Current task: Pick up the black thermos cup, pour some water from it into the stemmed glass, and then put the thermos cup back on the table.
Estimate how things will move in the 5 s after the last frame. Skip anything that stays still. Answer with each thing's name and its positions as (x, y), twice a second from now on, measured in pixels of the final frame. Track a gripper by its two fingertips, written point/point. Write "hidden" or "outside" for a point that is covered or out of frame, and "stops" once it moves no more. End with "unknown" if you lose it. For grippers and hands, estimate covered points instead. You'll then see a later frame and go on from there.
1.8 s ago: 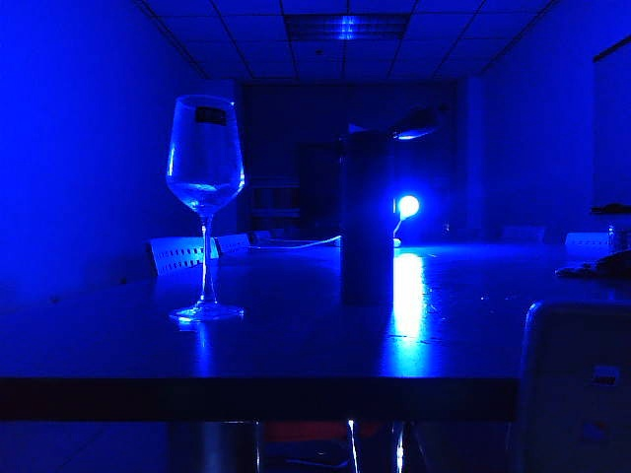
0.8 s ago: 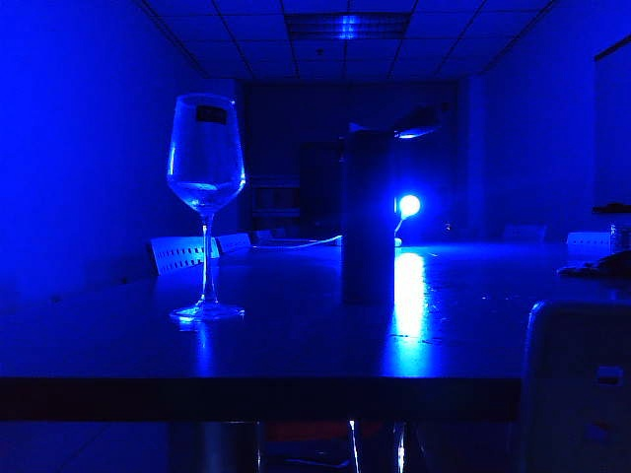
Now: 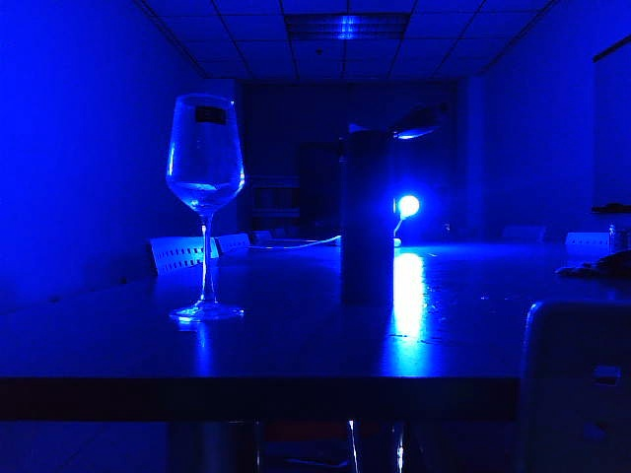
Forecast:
black thermos cup: (369, 215) (369, 215) (369, 215) (370, 215) (371, 215) (371, 214) (377, 154) (377, 100) (354, 103) (326, 109) (311, 111)
robot's left gripper: outside (134, 79)/(203, 54) (146, 101)/(214, 85) (147, 118)/(214, 106) (144, 131)/(212, 120) (144, 131)/(212, 120) (139, 129)/(207, 120) (126, 77)/(197, 69) (124, 98)/(195, 91) (136, 120)/(206, 113) (156, 105)/(223, 99)
robot's right gripper: outside (373, 96)/(436, 111) (339, 161)/(397, 171) (325, 203)/(381, 208) (336, 209)/(381, 212) (339, 209)/(379, 211) (333, 170)/(372, 173) (336, 69)/(375, 69) (309, 84)/(344, 75) (285, 110)/(312, 86) (277, 114)/(300, 85)

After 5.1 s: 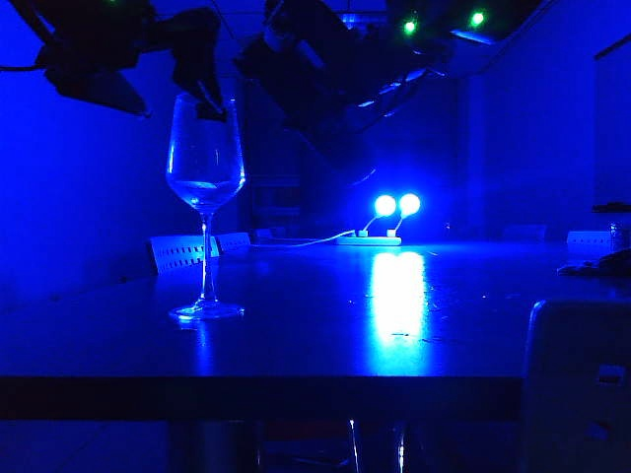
black thermos cup: (309, 111) (301, 108) (295, 103) (287, 98) (284, 95) (282, 96) stops
robot's left gripper: (154, 115)/(222, 110) (148, 126)/(214, 128) (138, 141)/(206, 145) (139, 137)/(206, 141) (140, 134)/(207, 137) stops
robot's right gripper: (279, 117)/(300, 86) (278, 119)/(293, 82) (273, 114)/(286, 73) (270, 111)/(281, 69) (272, 114)/(279, 69) (274, 114)/(277, 67) (273, 108)/(273, 60) (273, 103)/(273, 54) stops

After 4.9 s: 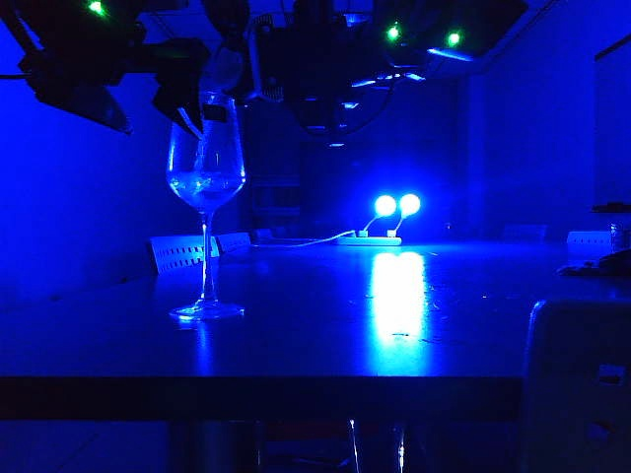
black thermos cup: (279, 93) (279, 92) (279, 91) (283, 84) (305, 65) (341, 33) (409, 61) (439, 134) (456, 190) (448, 196) (444, 210)
robot's left gripper: (136, 133)/(204, 138) (136, 133)/(204, 138) (136, 133)/(204, 138) (136, 133)/(204, 138) (131, 127)/(199, 133) (113, 71)/(184, 72) (150, 46)/(217, 27) (185, 61)/(246, 36) (218, 99)/(276, 76) (245, 105)/(305, 80) (245, 105)/(304, 80)
robot's right gripper: (274, 100)/(272, 50) (274, 99)/(272, 49) (274, 97)/(272, 47) (274, 97)/(272, 47) (279, 75)/(301, 38) (302, 26)/(342, 17) (365, 49)/(410, 45) (392, 123)/(439, 123) (421, 183)/(464, 184) (416, 186)/(457, 187) (410, 205)/(451, 204)

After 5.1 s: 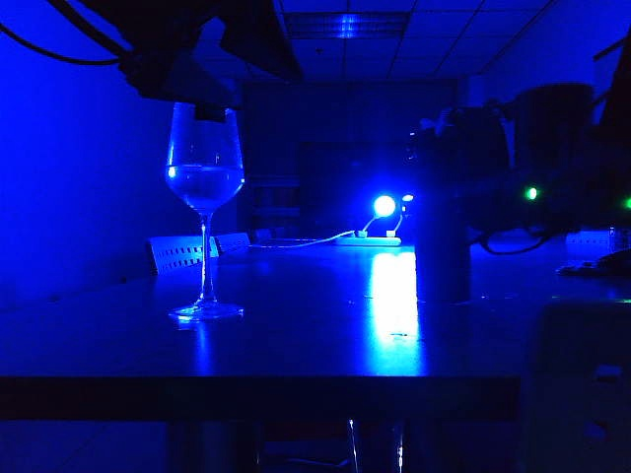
robot's left gripper: (245, 105)/(304, 80) (245, 105)/(304, 80) (245, 105)/(304, 80) (234, 66)/(293, 35) outside outside outside outside outside outside outside
robot's right gripper: (410, 208)/(450, 206) (409, 208)/(449, 207) (401, 215)/(456, 213) (420, 176)/(480, 176) (448, 40)/(512, 50) outside outside outside outside outside outside

